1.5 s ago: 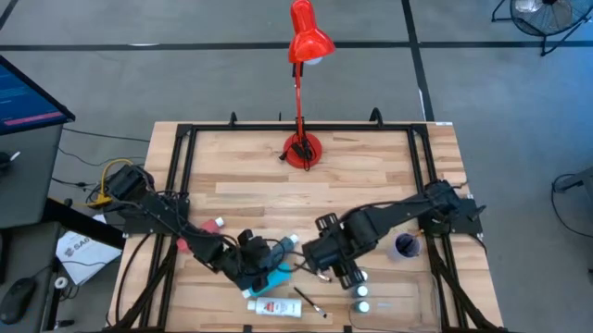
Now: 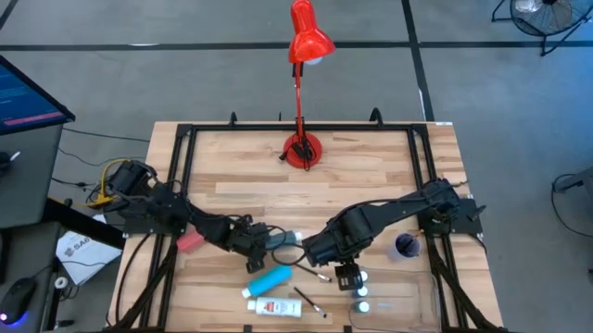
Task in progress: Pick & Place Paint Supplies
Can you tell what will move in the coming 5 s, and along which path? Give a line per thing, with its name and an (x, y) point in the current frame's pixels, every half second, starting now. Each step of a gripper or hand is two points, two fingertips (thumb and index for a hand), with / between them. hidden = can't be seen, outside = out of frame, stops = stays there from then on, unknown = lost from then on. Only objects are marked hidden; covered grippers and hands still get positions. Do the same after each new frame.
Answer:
dark teal paint bottle with white cap: (281, 241) (285, 240) (289, 238) (299, 247) (309, 257) (318, 258) (321, 260) (321, 259) (322, 255) (325, 253) (326, 250)
robot's left gripper: (263, 239)/(266, 251) (266, 237)/(269, 248) (272, 237)/(275, 247) (288, 243)/(289, 253) (298, 255)/(297, 265) (311, 251)/(310, 261) (311, 254)/(310, 265) (309, 253)/(309, 263) (309, 253)/(309, 262) (313, 251)/(312, 261) (315, 248)/(314, 258)
robot's right gripper: (343, 271)/(340, 254) (350, 273)/(347, 256) (350, 264)/(346, 248) (350, 263)/(345, 247) (346, 256)/(342, 240) (346, 256)/(342, 241) (347, 261)/(345, 244) (348, 269)/(347, 249) (337, 263)/(336, 243) (330, 260)/(328, 241) (338, 256)/(337, 237)

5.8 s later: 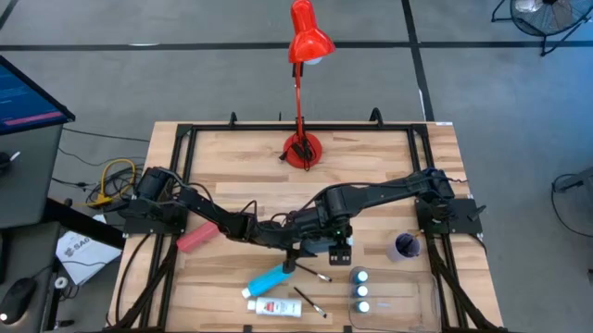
dark teal paint bottle with white cap: (327, 244) (328, 244) (329, 246) (341, 252) (387, 261) (415, 272) (417, 285) (418, 296) (417, 295) (420, 291) (419, 290)
robot's left gripper: (317, 244)/(316, 254) (317, 243)/(316, 254) (307, 241)/(307, 256) (294, 240)/(295, 254) (295, 239)/(296, 252) (296, 239)/(297, 252) (295, 244)/(295, 258) stops
robot's right gripper: (340, 250)/(340, 233) (341, 248)/(340, 235) (343, 253)/(343, 240) (352, 255)/(354, 242) (401, 263)/(405, 250) (442, 295)/(450, 282) (438, 310)/(447, 297) (434, 316)/(439, 301) (433, 310)/(438, 295) (436, 304)/(441, 290) (433, 300)/(437, 285)

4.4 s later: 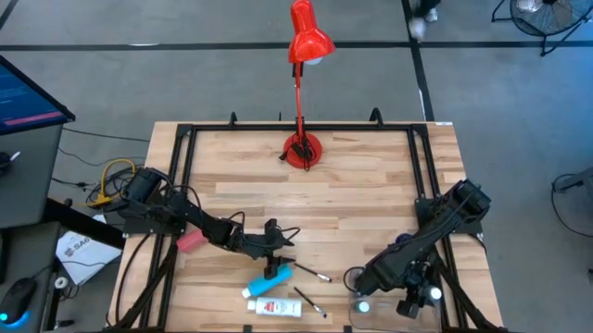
passerby's hand: outside outside (564, 54)/(568, 63) (558, 117)/(555, 126) outside outside outside outside outside outside outside
robot's right gripper: (436, 306)/(440, 291) (434, 300)/(438, 286) (434, 301)/(438, 286) (433, 301)/(437, 287) (433, 301)/(436, 286) (431, 307)/(437, 280) (420, 305)/(424, 279) (415, 299)/(419, 274) (405, 285)/(411, 262) (355, 270)/(358, 244) (348, 271)/(355, 243)

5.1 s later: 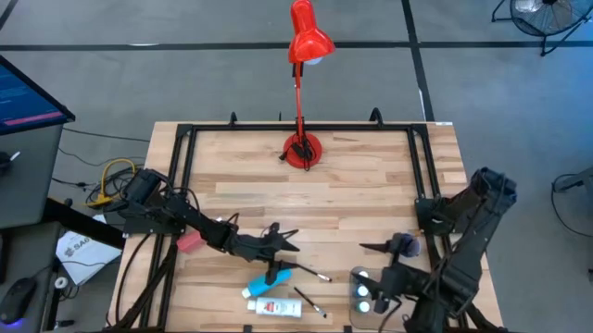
robot's left gripper: (300, 251)/(300, 264) (302, 251)/(302, 264) (302, 253)/(301, 266) (309, 244)/(308, 258) (316, 276)/(305, 293) (295, 303)/(284, 324) (301, 296)/(291, 317) (301, 296)/(291, 317) (310, 281)/(303, 301) (319, 266)/(314, 285) (319, 265)/(315, 284)
robot's right gripper: (352, 272)/(359, 245) (363, 300)/(365, 273) (377, 290)/(382, 267) (365, 279)/(371, 256) (345, 283)/(347, 256) (351, 322)/(343, 291) outside outside/(372, 327) (419, 289)/(393, 278) (431, 291)/(403, 282) (430, 291)/(402, 280)

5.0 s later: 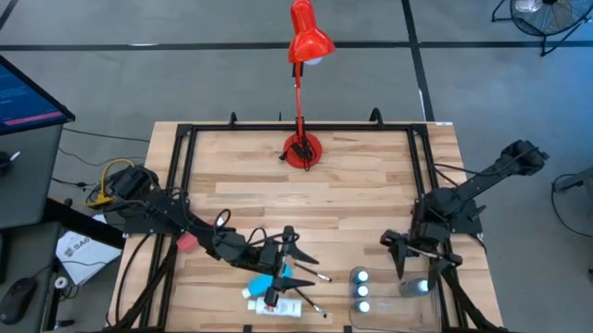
robot's left gripper: (319, 265)/(315, 284) (320, 264)/(316, 282) (320, 263)/(316, 281) (322, 259)/(319, 277) (322, 259)/(319, 277) (323, 256)/(320, 274) (324, 253)/(321, 271) (324, 252)/(322, 270) (324, 253)/(322, 270) (323, 258)/(320, 276) (323, 258)/(320, 276)
robot's right gripper: (430, 291)/(402, 280) (423, 295)/(395, 279) (447, 301)/(418, 291) (435, 294)/(406, 282) (444, 299)/(416, 292) (436, 303)/(407, 295) (458, 314)/(430, 312) (444, 316)/(415, 303) (391, 291)/(374, 273) (401, 279)/(407, 269) (432, 293)/(453, 284)

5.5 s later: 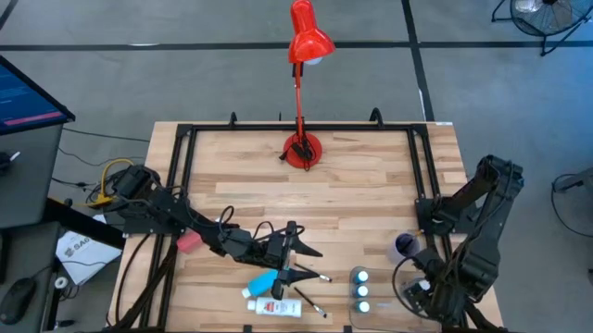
dark teal paint bottle with white cap: (416, 288) (416, 288) hidden hidden (416, 300) (397, 294) (387, 293) (384, 295) (382, 291) (379, 284) (377, 282)
robot's right gripper: (420, 298)/(440, 288) (419, 289)/(437, 279) (417, 292)/(430, 284) (418, 293)/(424, 289) (428, 306)/(433, 302) (430, 299)/(433, 298) (413, 310)/(413, 310) (399, 314)/(397, 310) (397, 305)/(393, 294) (400, 320)/(396, 306) (392, 287)/(391, 280)

